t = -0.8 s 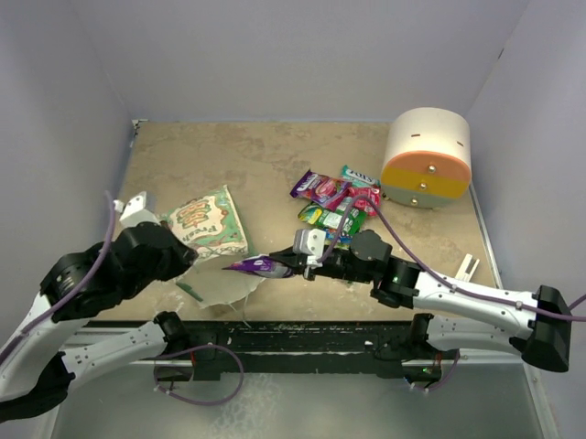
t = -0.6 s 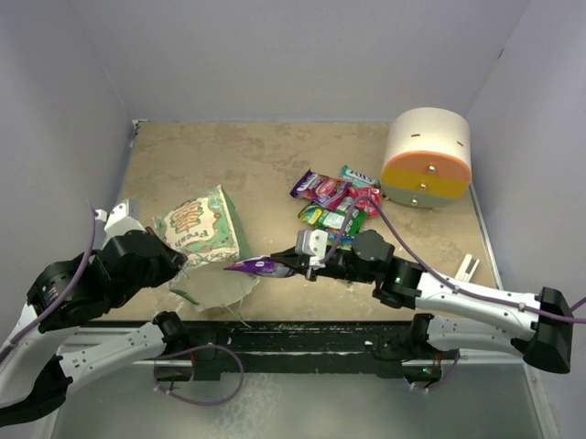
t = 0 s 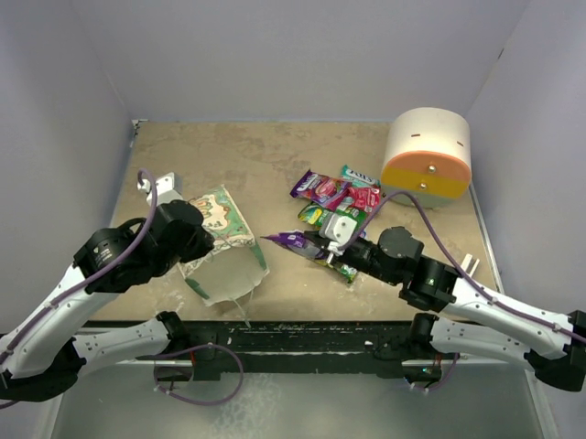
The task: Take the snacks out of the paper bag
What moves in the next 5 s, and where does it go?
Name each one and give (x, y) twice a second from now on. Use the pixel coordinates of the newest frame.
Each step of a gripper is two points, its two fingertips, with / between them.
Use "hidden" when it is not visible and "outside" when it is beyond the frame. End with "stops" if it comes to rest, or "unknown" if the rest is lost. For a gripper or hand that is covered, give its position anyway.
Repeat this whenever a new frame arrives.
green printed paper bag: (221, 246) (224, 246) (228, 254) (245, 262) (261, 239) (254, 193) (250, 174) (235, 178) (230, 181) stops
purple snack packet: (299, 244) (339, 198) (340, 203) (340, 206) (342, 210) stops
robot's left gripper: (211, 237)/(211, 237) (221, 237)/(221, 237) (227, 236)/(227, 236) (241, 216)/(241, 216) (259, 182)/(259, 182) (261, 116)/(261, 116) (235, 152)/(235, 152) (202, 177)/(205, 175) (177, 188)/(204, 175) (151, 188)/(186, 172) (176, 127)/(215, 126)
robot's right gripper: (303, 232)/(303, 232) (338, 188)/(338, 188) (333, 197)/(333, 197) (325, 216)/(333, 206) (347, 166)/(385, 156) (377, 157)/(420, 154) (364, 163)/(404, 159) (344, 173)/(381, 166) (347, 175)/(384, 169) (345, 188)/(382, 181) (377, 183)/(418, 186)

